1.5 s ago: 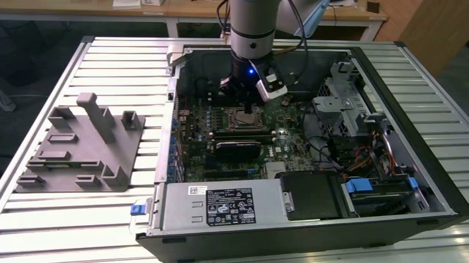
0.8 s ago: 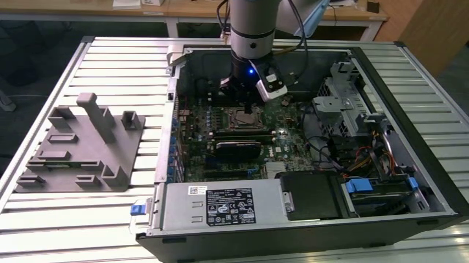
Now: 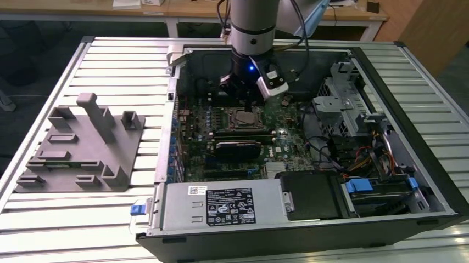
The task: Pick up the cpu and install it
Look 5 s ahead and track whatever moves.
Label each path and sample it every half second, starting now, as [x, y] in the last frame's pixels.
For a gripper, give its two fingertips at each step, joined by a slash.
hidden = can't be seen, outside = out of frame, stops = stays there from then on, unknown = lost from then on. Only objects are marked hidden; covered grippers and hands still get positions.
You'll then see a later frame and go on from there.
gripper: [247, 109]/[247, 109] [248, 107]/[247, 107] [248, 107]/[248, 107] [248, 109]/[248, 109] [249, 113]/[248, 113] [249, 117]/[249, 117] [249, 120]/[249, 120] [248, 122]/[248, 122] [244, 122]/[244, 122] [241, 122]/[241, 122] [239, 123]/[239, 123]

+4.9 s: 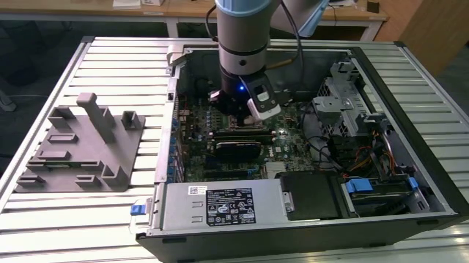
gripper: [240, 123]/[239, 123] [238, 124]/[238, 124] [238, 125]/[237, 125] [237, 126]/[236, 126] [236, 127]/[235, 127] [234, 128]/[233, 128] [233, 127]/[233, 127] [232, 127]/[232, 127] [231, 128]/[230, 128] stops

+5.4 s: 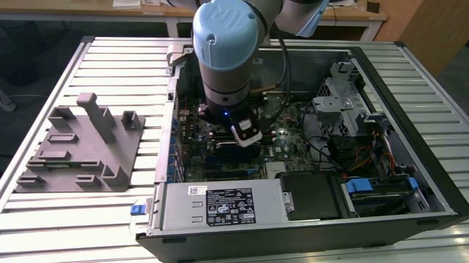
gripper: [228, 127]/[228, 127] [228, 128]/[227, 128] [228, 127]/[227, 127] [227, 127]/[227, 127] [226, 127]/[226, 127] [227, 123]/[226, 123] [227, 118]/[227, 118] [229, 119]/[229, 119] [232, 122]/[232, 122] [235, 122]/[235, 122] [238, 120]/[238, 120]

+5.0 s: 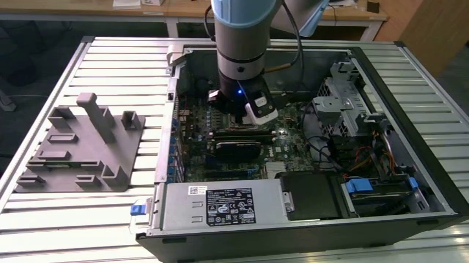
gripper: [238, 120]/[238, 120] [240, 117]/[240, 117] [243, 116]/[243, 116] [246, 115]/[246, 115] stops

